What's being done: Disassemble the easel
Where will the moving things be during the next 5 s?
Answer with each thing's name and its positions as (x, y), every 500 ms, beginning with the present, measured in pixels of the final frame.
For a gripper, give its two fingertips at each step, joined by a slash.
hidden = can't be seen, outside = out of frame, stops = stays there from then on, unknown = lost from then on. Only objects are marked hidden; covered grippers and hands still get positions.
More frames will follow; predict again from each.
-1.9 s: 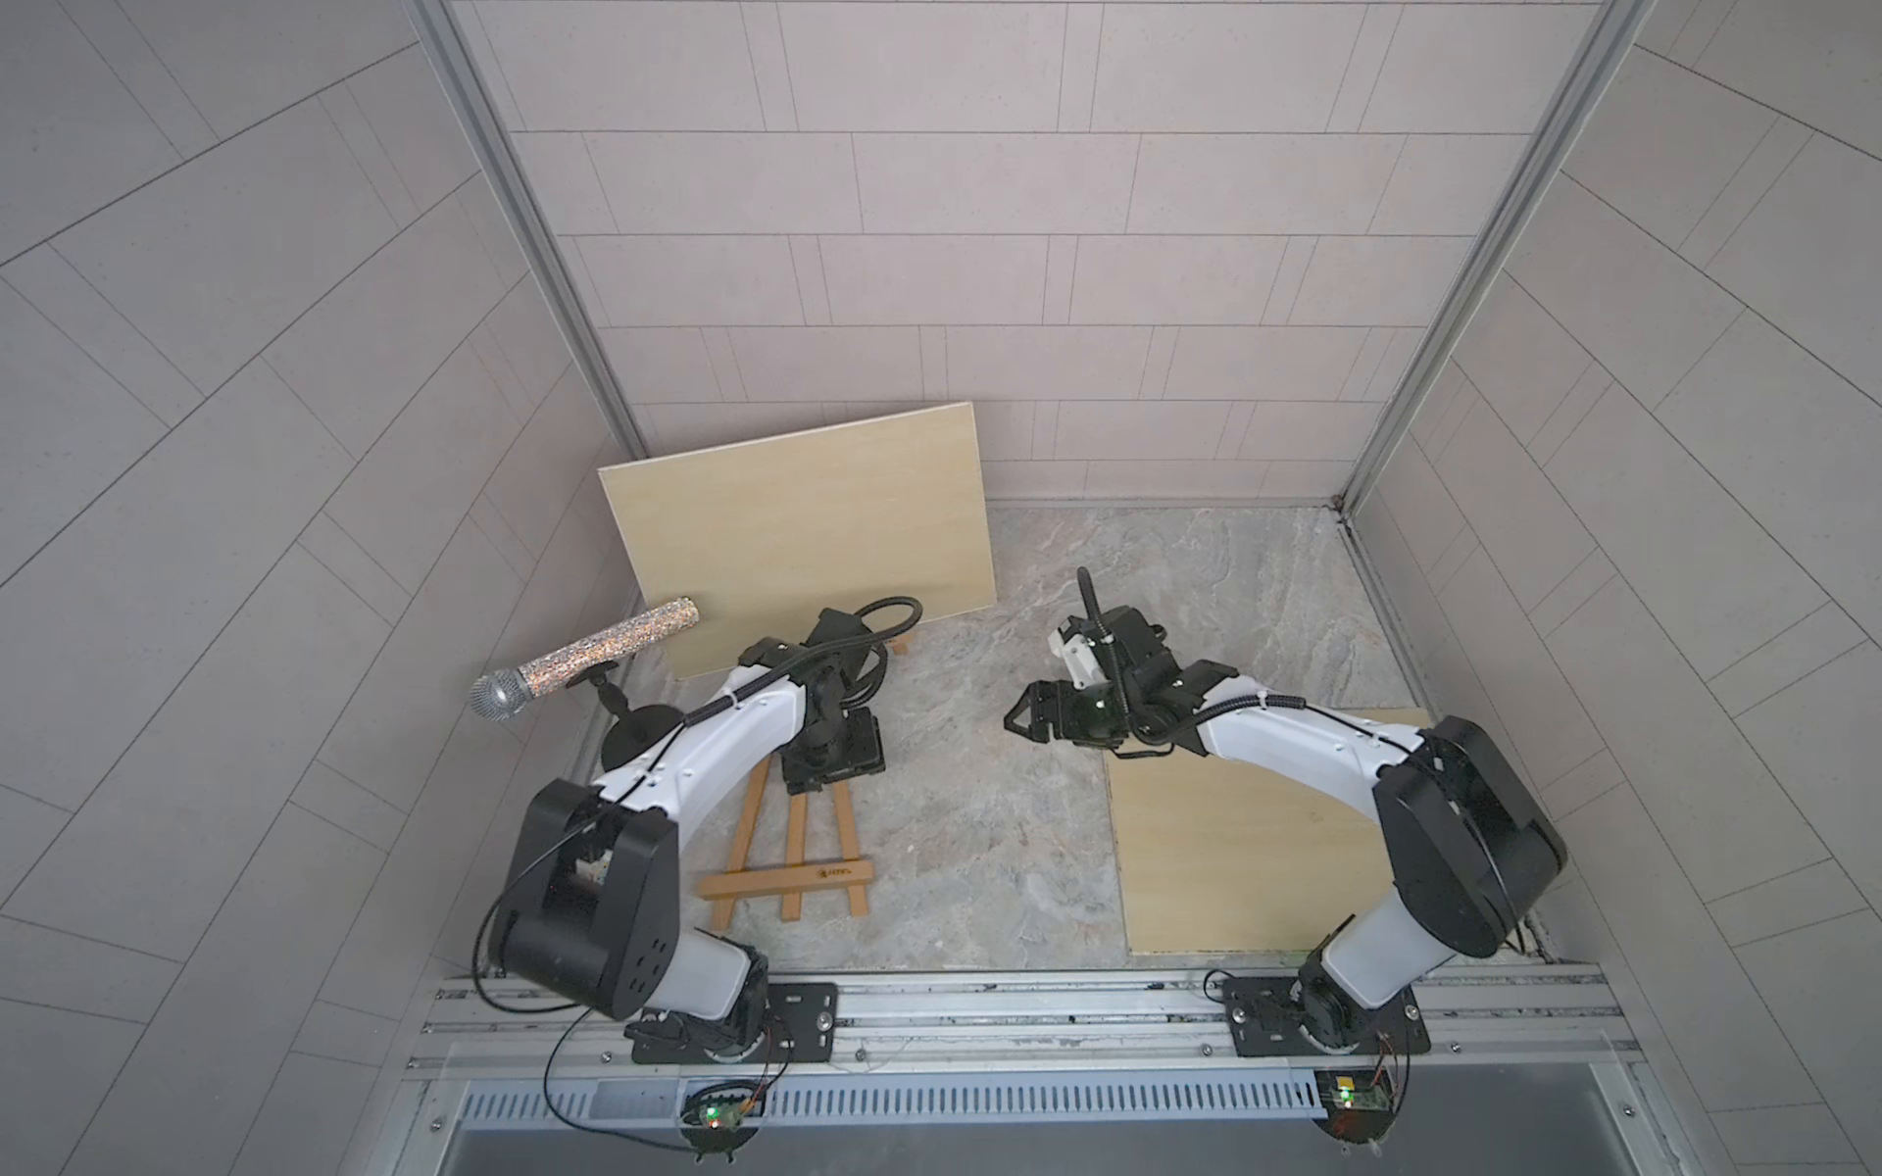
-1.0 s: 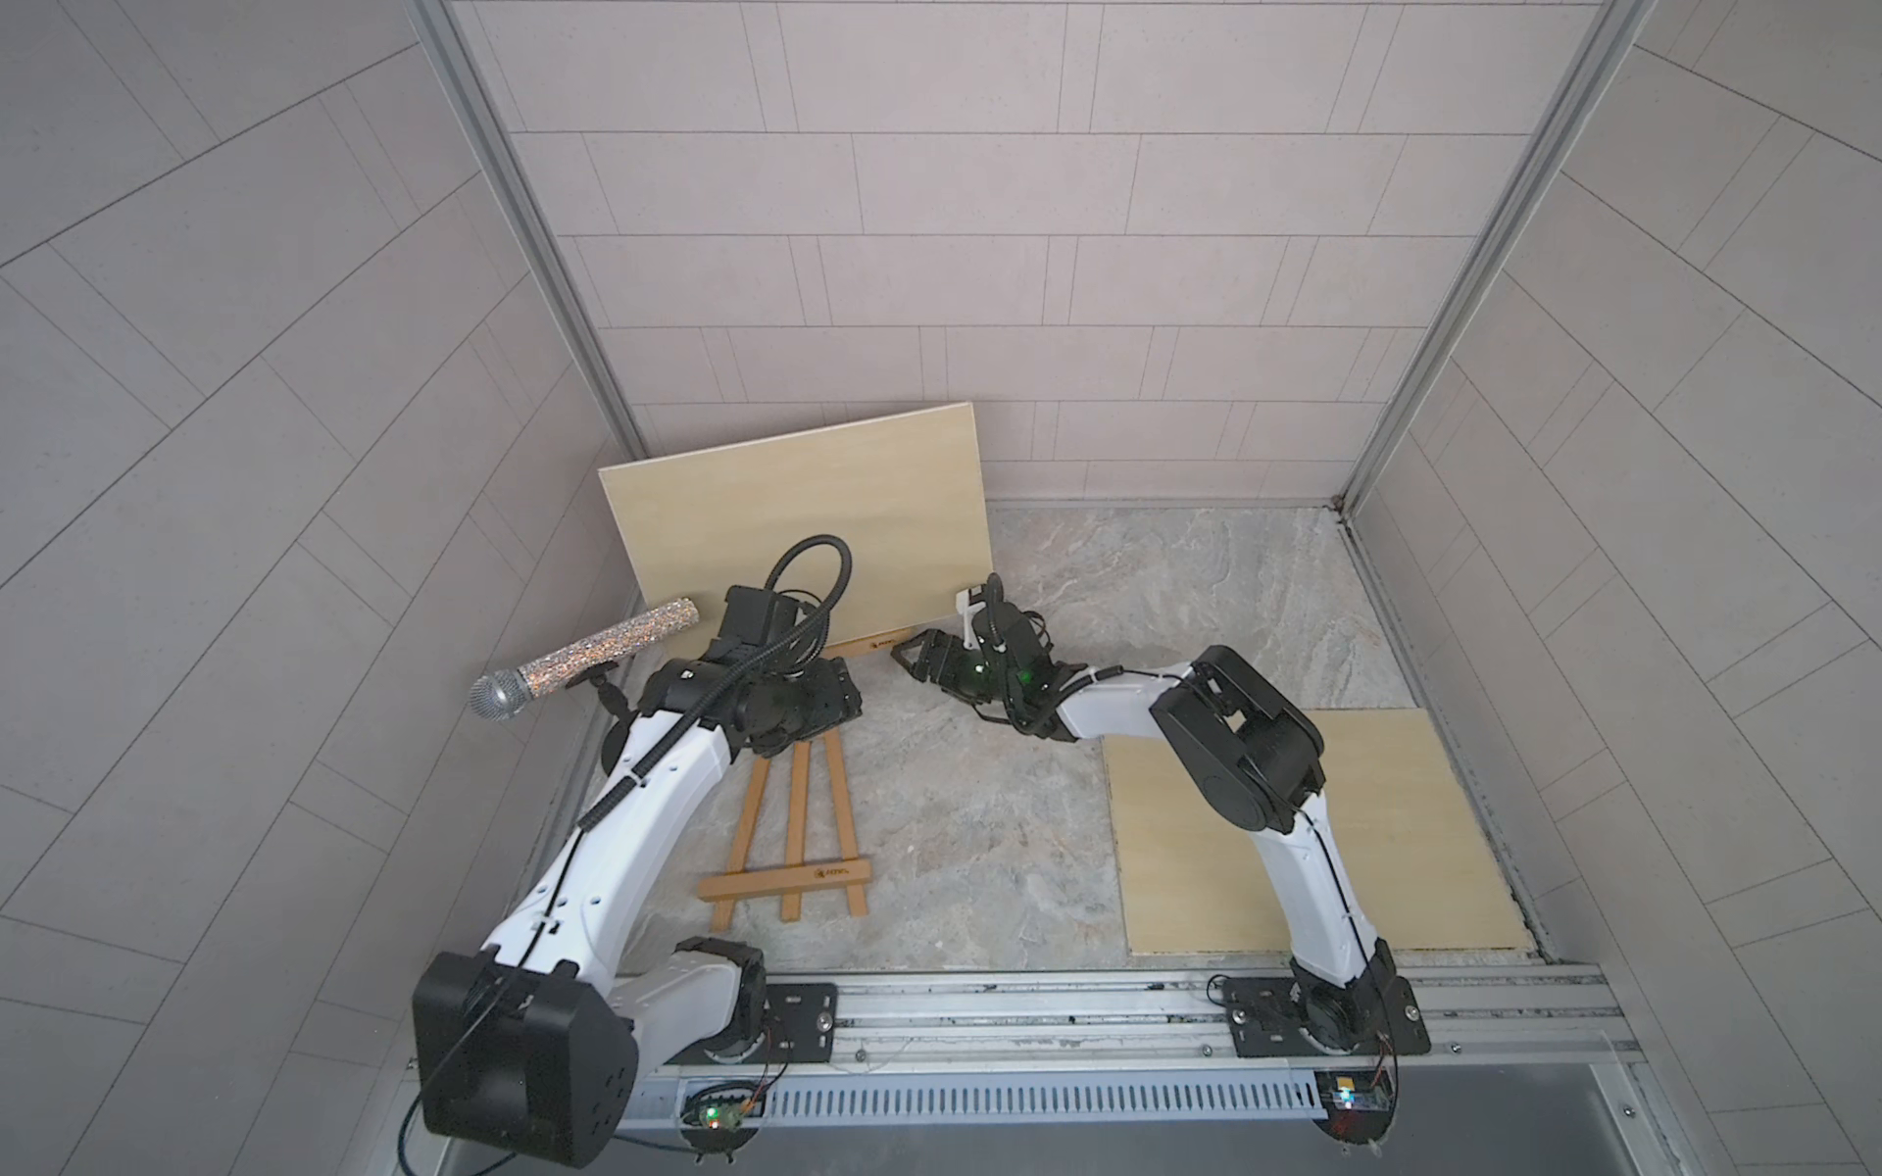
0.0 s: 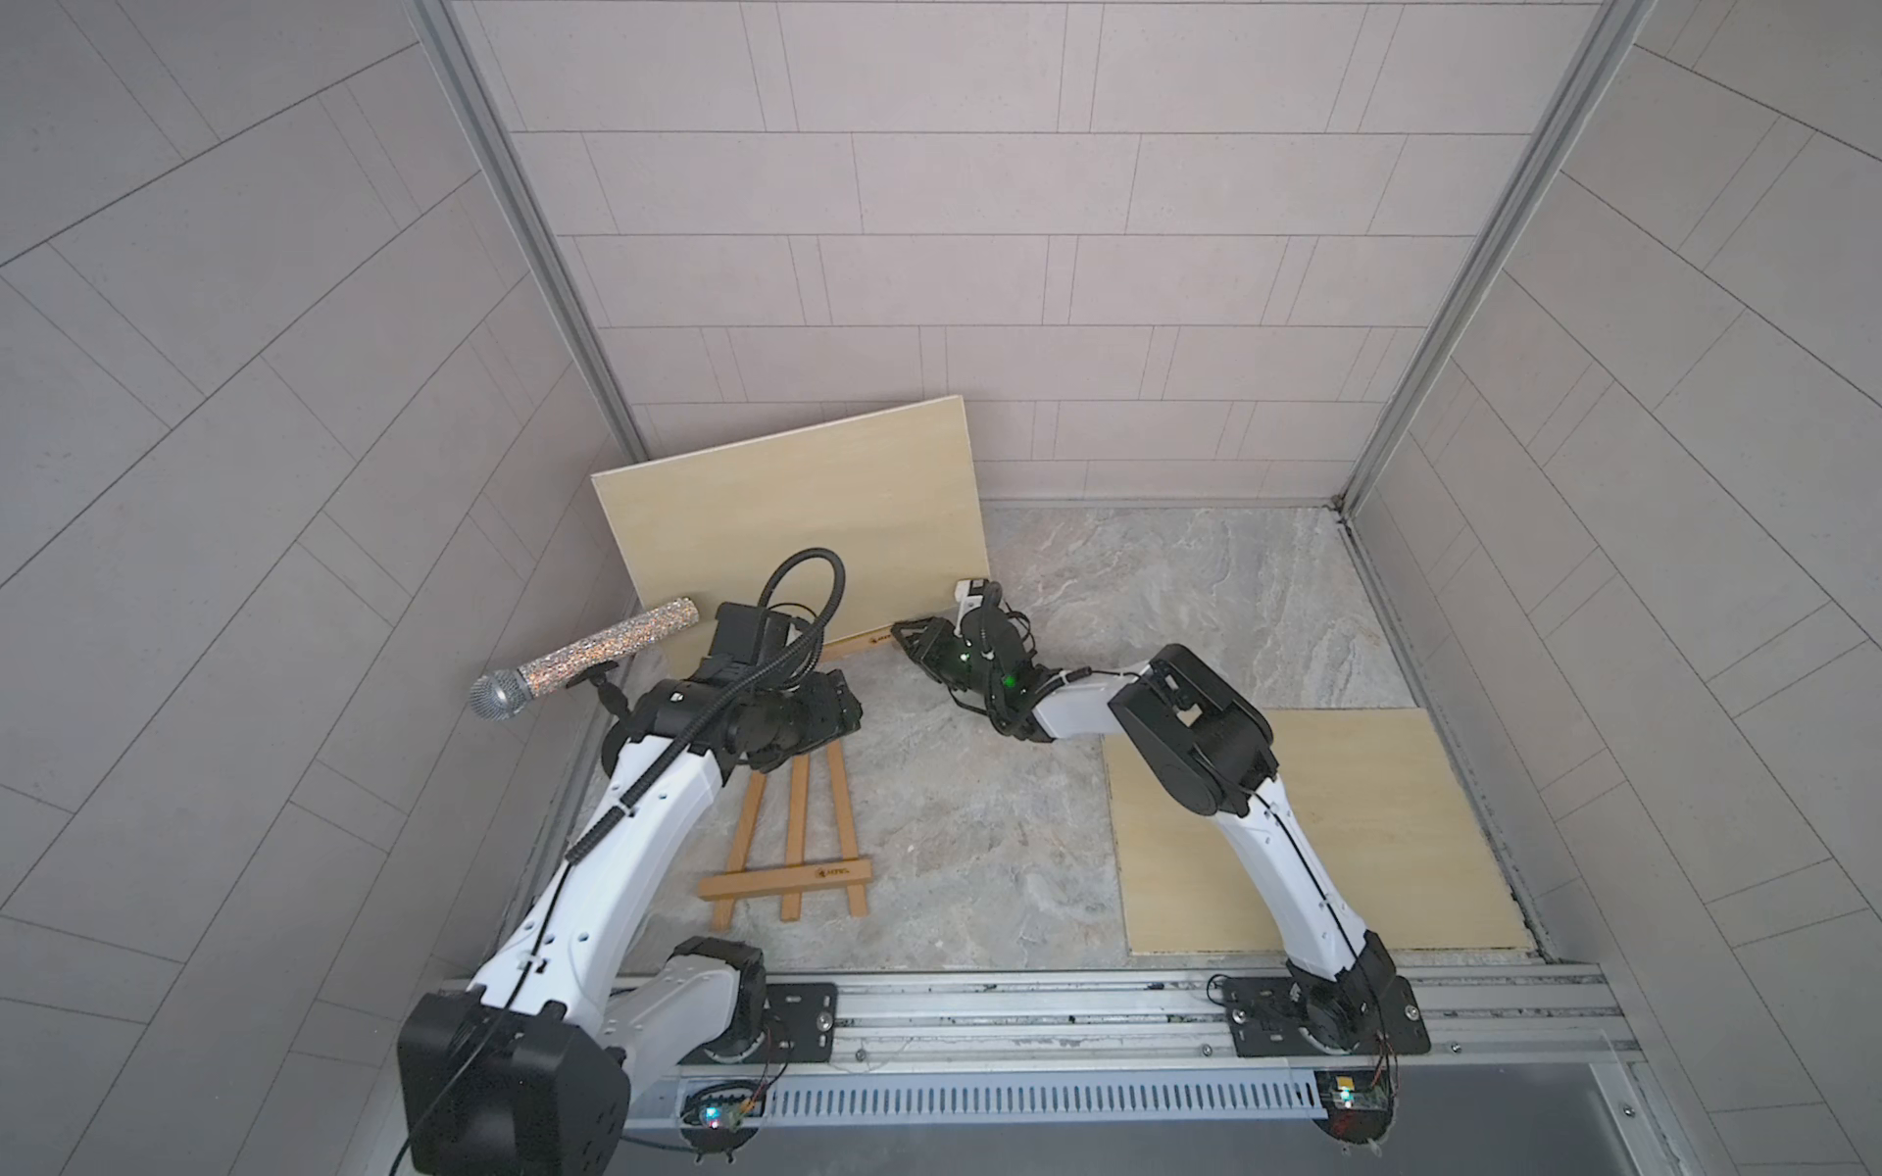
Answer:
light plywood board: (800, 535) (797, 532) (794, 532) (792, 532) (791, 531) (791, 529) (823, 529) (940, 524) (991, 523) stops
small wooden easel: (826, 553) (823, 550) (820, 547) (819, 547) (818, 547) (818, 547) (840, 547) (943, 547) (991, 547) stops
left gripper: (826, 741)/(862, 717) (826, 741)/(862, 717) (826, 741)/(862, 717) (826, 741)/(862, 717) (826, 741)/(862, 717) (826, 741)/(862, 717) (831, 738)/(866, 715) (842, 724)/(872, 700) (844, 654)/(859, 629) (851, 604)/(861, 583) (861, 561)/(868, 547)
right gripper: (894, 626)/(906, 644) (897, 623)/(906, 641) (891, 612)/(903, 632) (893, 615)/(905, 634) (891, 614)/(903, 633) (885, 606)/(897, 626) (919, 606)/(929, 624) (1016, 606)/(1025, 626) (1066, 606)/(1078, 626) (1066, 613)/(1081, 635) (1057, 622)/(1075, 645)

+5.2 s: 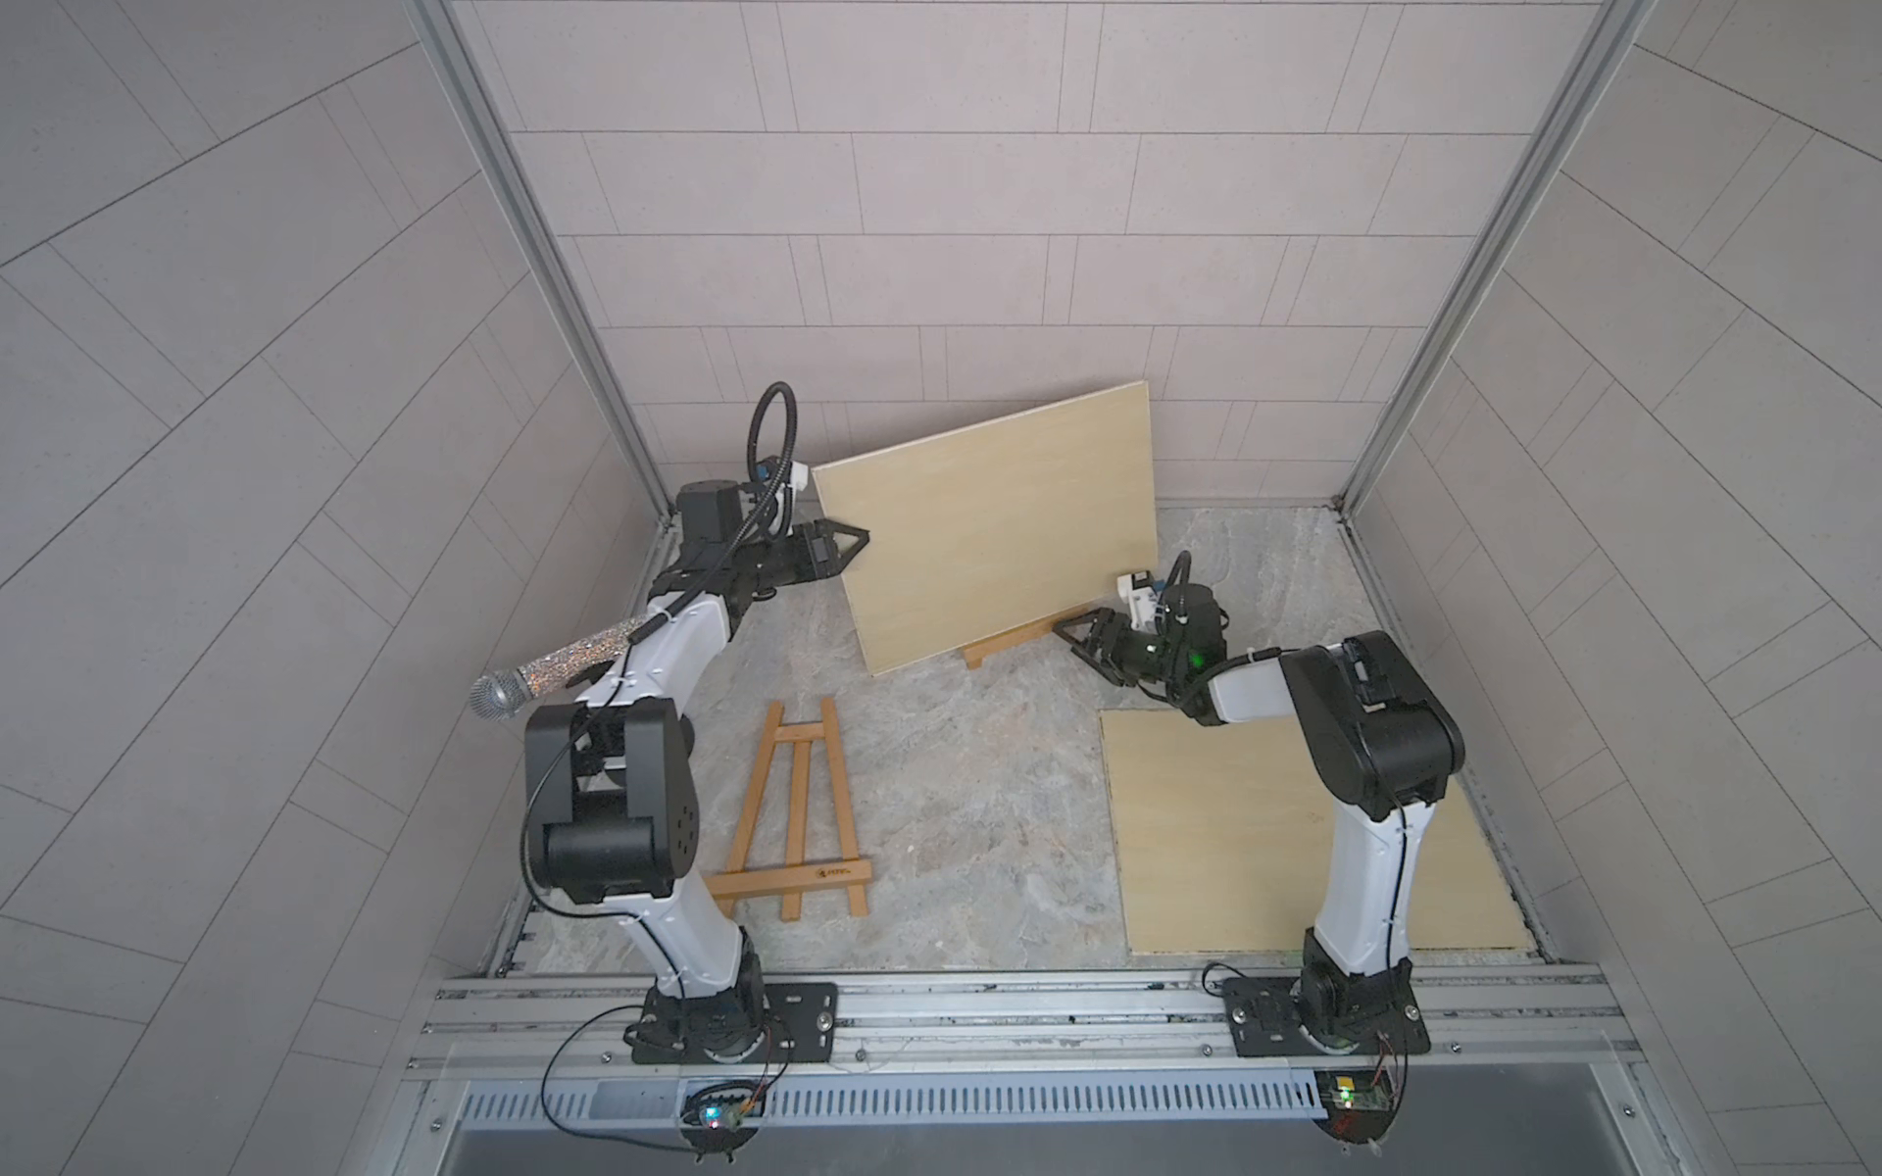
light plywood board: (997, 523) (1003, 522) (1012, 520) (1012, 520) (1012, 519) (1011, 517) (1006, 512) (1005, 510) (1014, 515) (1044, 537) (1072, 587)
left gripper: (865, 544)/(870, 532) (879, 542)/(884, 530) (895, 544)/(898, 532) (897, 544)/(900, 532) (897, 543)/(900, 532) (896, 540)/(899, 531) (893, 534)/(896, 524) (891, 530)/(894, 519) (896, 536)/(899, 527) (920, 559)/(923, 550) (935, 598)/(938, 587)
right gripper: (1053, 626)/(1073, 650) (1043, 620)/(1063, 647) (1049, 618)/(1068, 646) (1084, 583)/(1102, 614) (1098, 556)/(1115, 588) (1101, 546)/(1114, 575) (1103, 532)/(1112, 557) (1113, 522)/(1121, 547) (1135, 518)/(1144, 544) (1154, 543)/(1163, 570) (1187, 603)/(1199, 635)

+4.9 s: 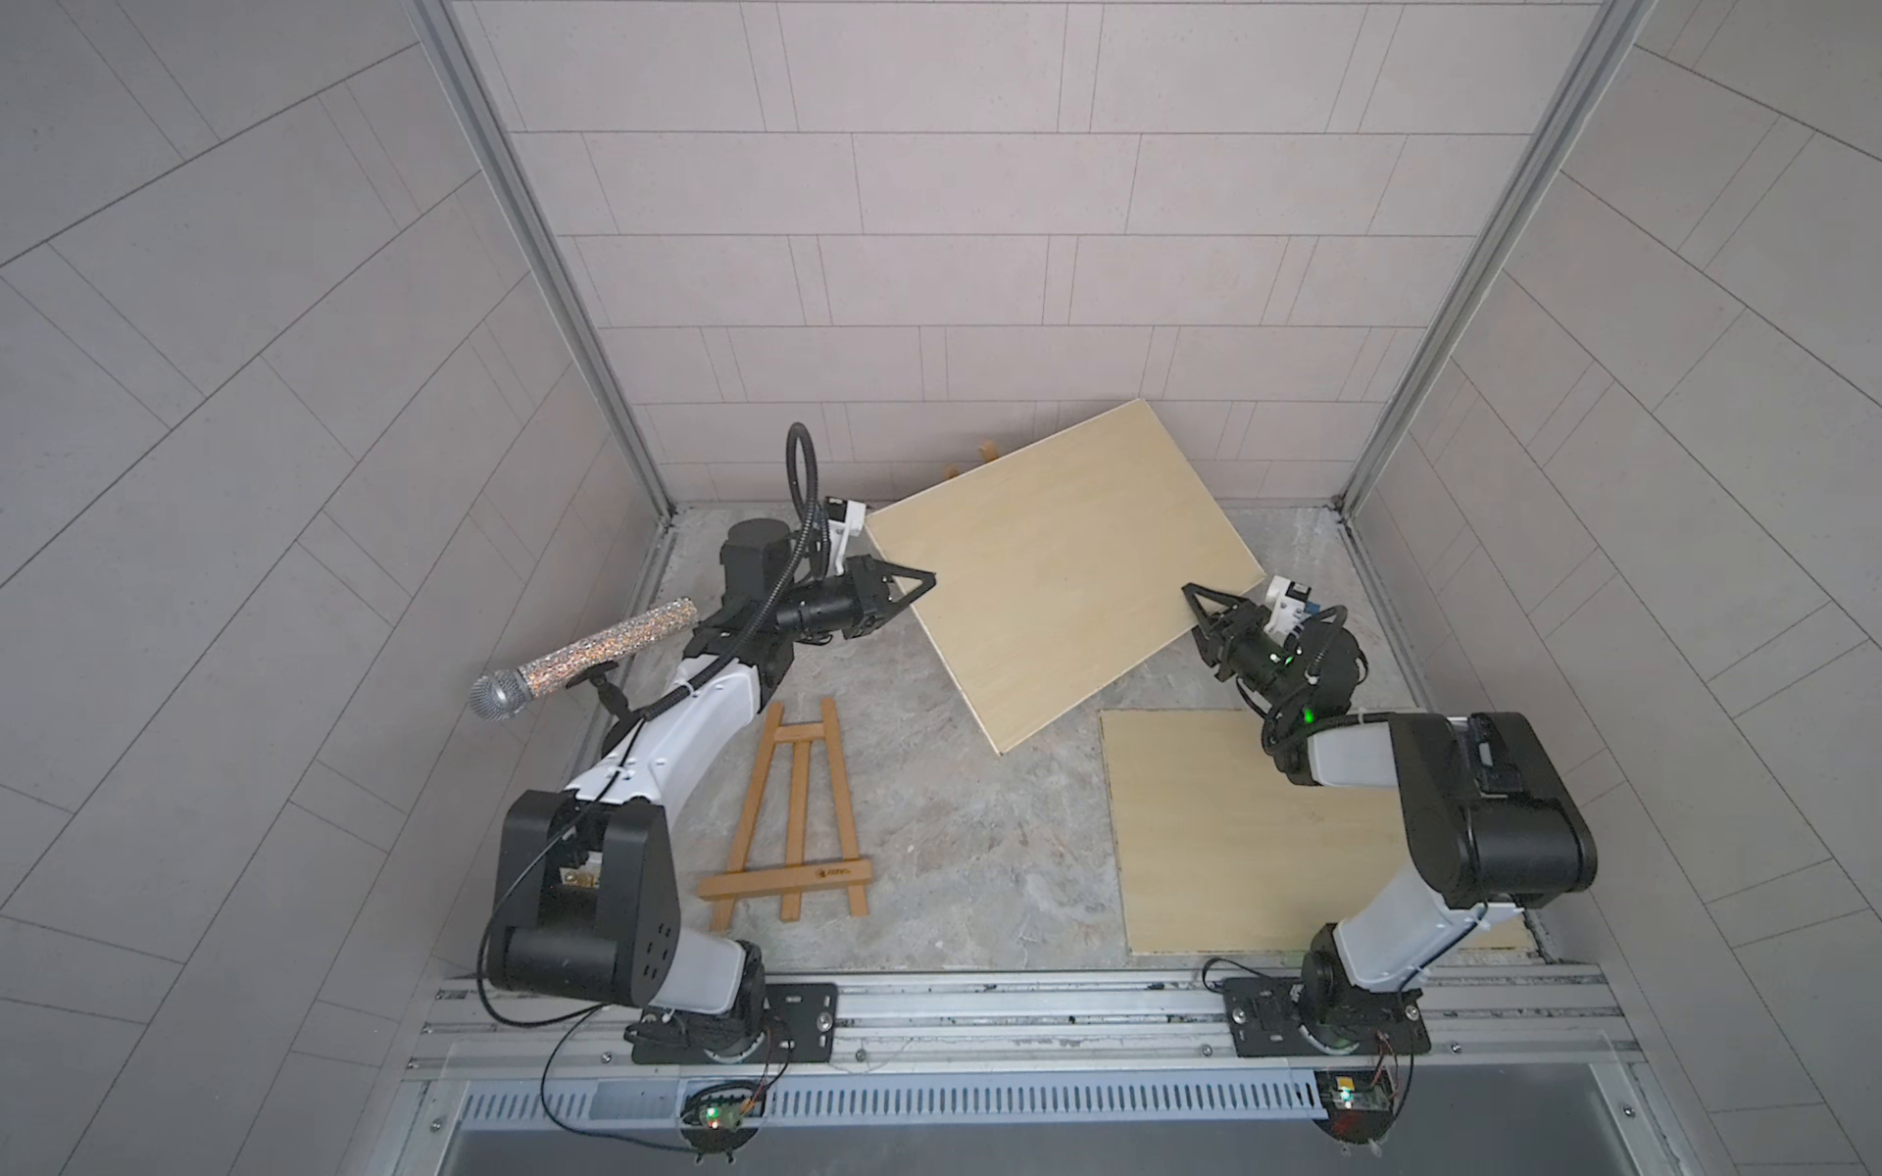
light plywood board: (1067, 570) (1086, 651) (1097, 708) (1125, 736) (1165, 775) (1202, 800) (1243, 821) (1277, 829) (1299, 829) stops
left gripper: (932, 585)/(935, 573) (945, 645)/(948, 636) (955, 688)/(958, 679) (982, 704)/(984, 695) (1011, 729)/(1014, 720) (1041, 750)/(1044, 741) (1073, 771)/(1076, 762) (1108, 782)/(1111, 771) (1132, 781)/(1135, 772) stops
right gripper: (1182, 585)/(1194, 617) (1203, 669)/(1216, 701) (1201, 725)/(1222, 759) (1194, 748)/(1231, 789) (1190, 731)/(1231, 772) (1181, 699)/(1222, 738) (1169, 672)/(1213, 710) (1157, 661)/(1198, 697) stops

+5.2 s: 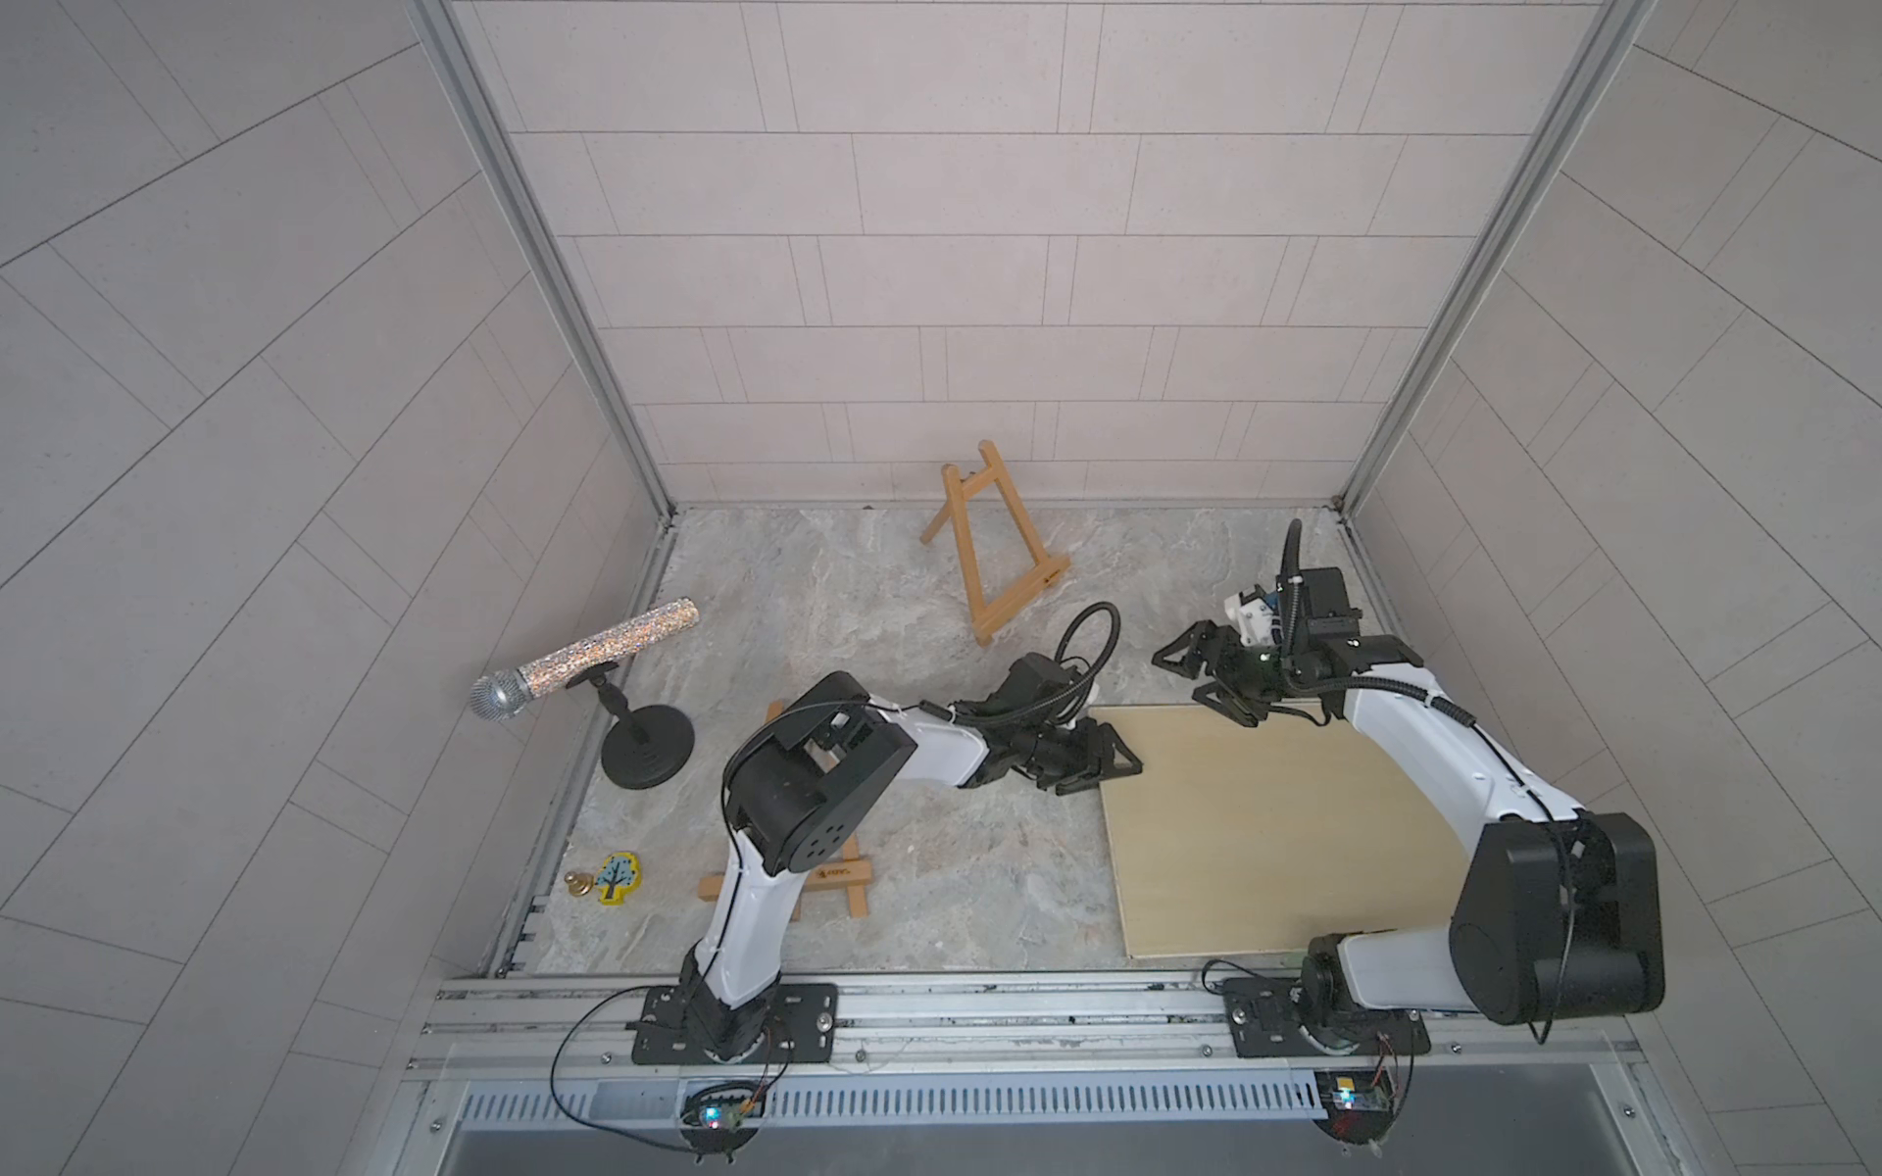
small wooden easel: (1000, 541) (1000, 541) (1000, 541) (1000, 541) (1000, 541) (1000, 541) (990, 533) (994, 544) (1009, 570) (1027, 604) (1049, 675)
left gripper: (1135, 776)/(1141, 761) (1096, 758)/(1113, 741) (1035, 726)/(1050, 706) (1009, 743)/(1025, 721) (998, 756)/(1016, 734) (991, 764)/(1009, 740) (987, 760)/(1005, 735) (970, 727)/(977, 699) (942, 668)/(930, 638) (924, 616)/(894, 584) (969, 625)/(938, 591)
right gripper: (1153, 659)/(1194, 697) (1134, 650)/(1175, 683) (1088, 629)/(1126, 647) (1025, 551)/(1056, 570) (1001, 535)/(1034, 556) (997, 537)/(1027, 558) (1001, 538)/(1028, 559) (1012, 550)/(1039, 572) (1029, 574)/(1057, 596) (1047, 603)/(1077, 627) (1067, 665)/(1099, 692)

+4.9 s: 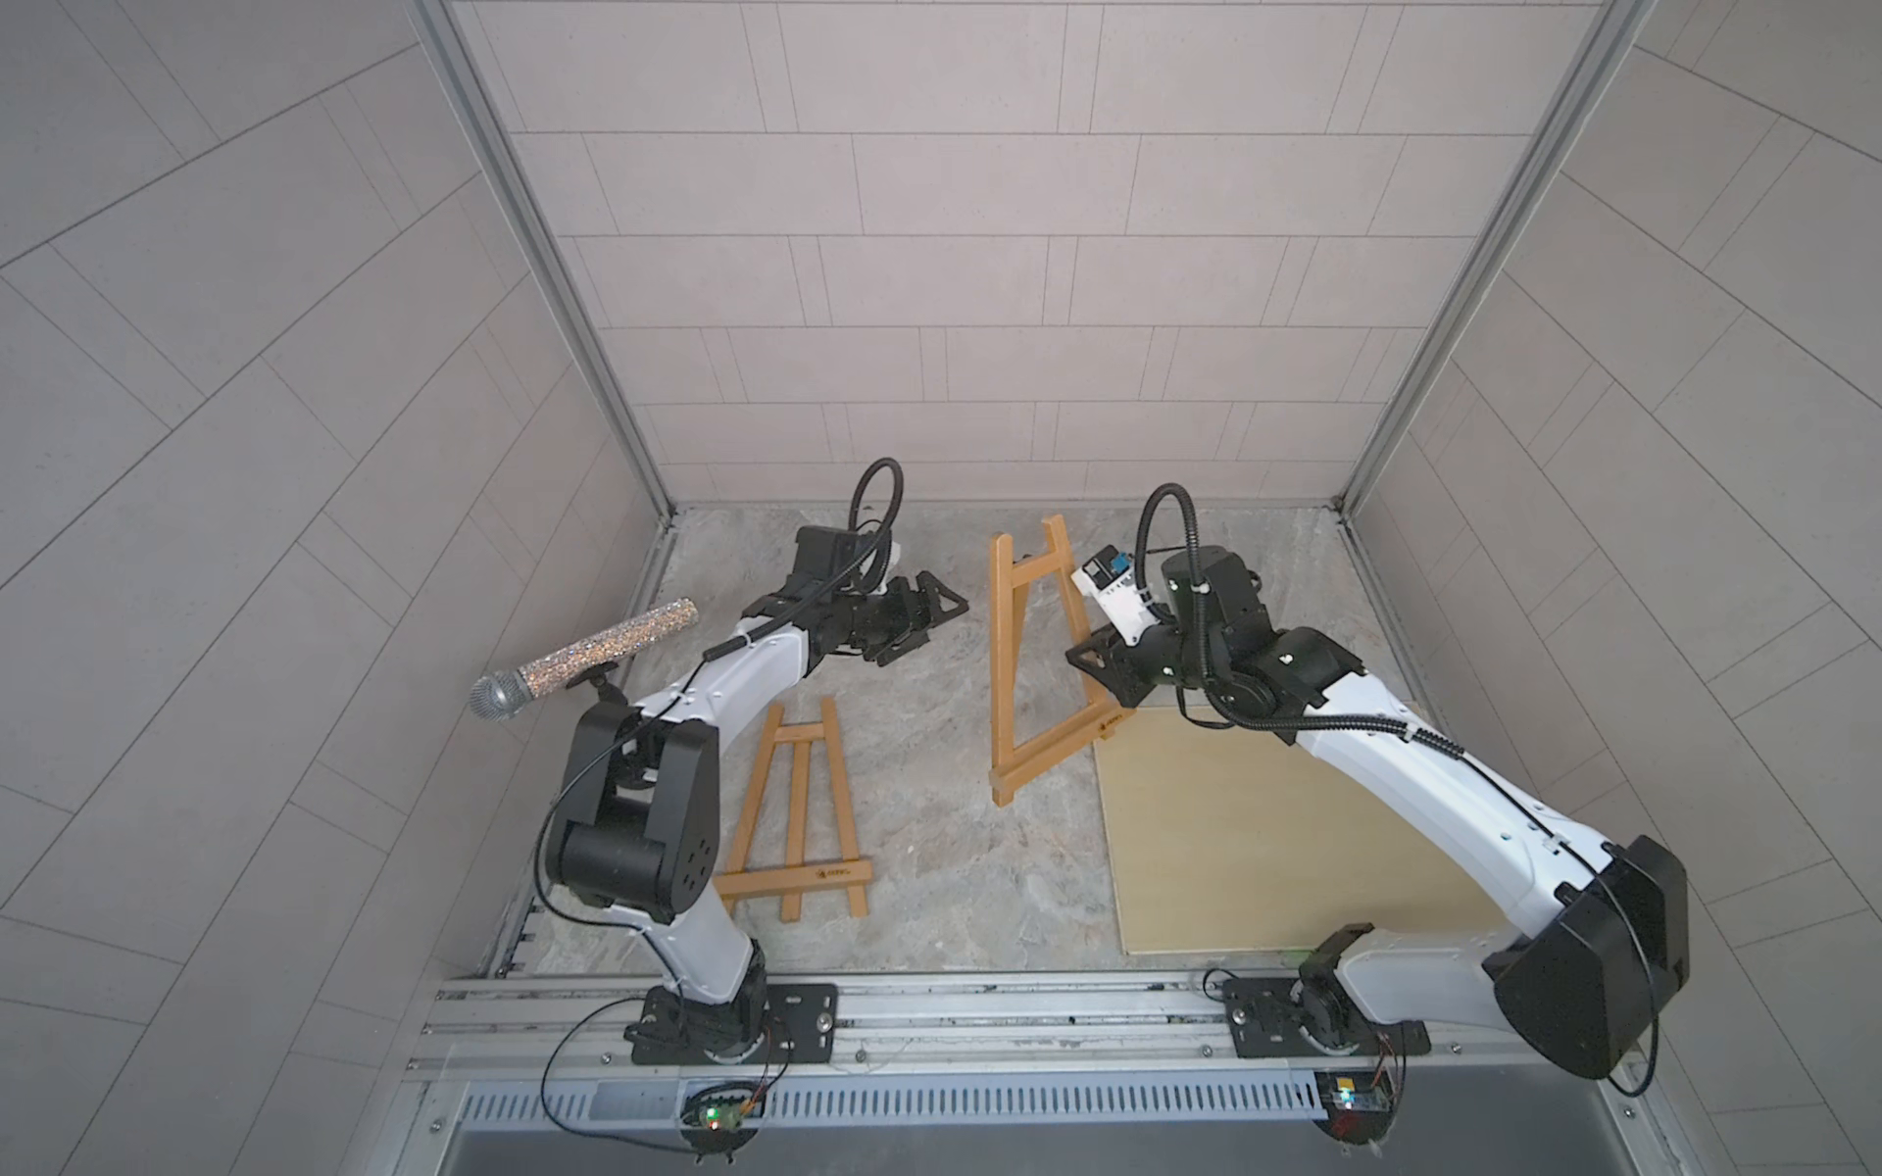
small wooden easel: (1050, 664) (1048, 716) (1041, 757) (1022, 779) (1011, 790) (1006, 797) stops
left gripper: (965, 609)/(929, 576) (986, 691)/(972, 649) (988, 760)/(991, 713) (953, 798)/(963, 760) (938, 768)/(937, 737) (935, 736)/(922, 702) (934, 729)/(919, 694) (913, 718)/(899, 679) (852, 702)/(837, 657) (819, 688)/(787, 660) (817, 674)/(769, 665)
right gripper: (1067, 656)/(1100, 682) (1066, 705)/(1098, 731) (1059, 746)/(1090, 773) (1043, 770)/(1070, 799) (1032, 776)/(1057, 806) (1025, 776)/(1048, 809) (1027, 768)/(1050, 800) (1048, 729)/(1069, 758) (1136, 663)/(1147, 700) (1198, 657)/(1200, 700) (1203, 671)/(1202, 716)

